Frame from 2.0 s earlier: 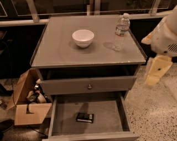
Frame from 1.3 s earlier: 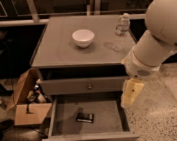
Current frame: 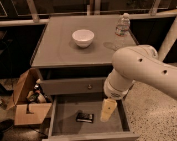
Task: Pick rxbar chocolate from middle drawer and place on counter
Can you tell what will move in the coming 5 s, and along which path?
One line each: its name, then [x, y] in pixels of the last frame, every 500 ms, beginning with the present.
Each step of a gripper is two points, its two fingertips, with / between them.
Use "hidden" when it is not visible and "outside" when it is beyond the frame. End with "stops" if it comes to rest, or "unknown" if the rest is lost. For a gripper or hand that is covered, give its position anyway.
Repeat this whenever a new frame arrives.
robot gripper with yellow fingers: [103, 121]/[105, 84] [102, 122]/[104, 87] [99, 124]/[102, 91] [96, 126]/[100, 94] [95, 126]/[100, 95] [95, 127]/[100, 97] [95, 127]/[101, 99] [95, 128]/[101, 101] [92, 126]/[98, 101] [89, 125]/[95, 102] [87, 126]/[94, 104]

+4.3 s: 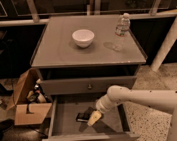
black rxbar chocolate bar: [85, 118] [85, 118] [85, 118] [85, 118] [85, 118] [85, 118] [85, 118] [84, 123] [83, 123] [83, 123] [83, 120]
robot gripper with yellow fingers: [89, 125]/[96, 101] [88, 126]/[94, 103] [84, 127]/[91, 105] [83, 127]/[90, 106] [82, 129]/[88, 108] [81, 127]/[88, 109] [82, 123]/[87, 110] [83, 120]/[84, 117] [83, 120]/[84, 119] [83, 120]/[84, 118] [84, 117]/[84, 116]

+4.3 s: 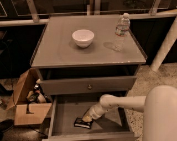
black rxbar chocolate bar: [83, 123] [83, 121] [83, 119] [84, 118] [84, 117] [84, 117] [84, 114] [85, 110] [85, 105] [85, 98] [86, 89]
robot gripper with yellow fingers: [83, 120]/[84, 119] [84, 118]/[84, 116] [84, 116]/[84, 114] [84, 114]/[84, 113] [84, 114]/[85, 112] [85, 114]/[85, 112] [84, 111]/[85, 109] [85, 106]/[85, 105] [85, 101]/[85, 99] [85, 95]/[85, 93] [86, 85]/[86, 83]

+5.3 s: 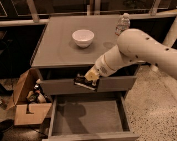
black rxbar chocolate bar: [87, 82] [84, 73] [81, 63] [78, 56] [75, 53] [73, 52] [73, 54] [72, 55] stops
robot gripper with yellow fingers: [86, 79]/[87, 77] [83, 69]/[84, 67] [80, 60]/[81, 57] [77, 52]/[78, 50] [74, 49]/[75, 47] [73, 48]/[73, 45] [72, 49]/[73, 47] [72, 51]/[72, 48] stops

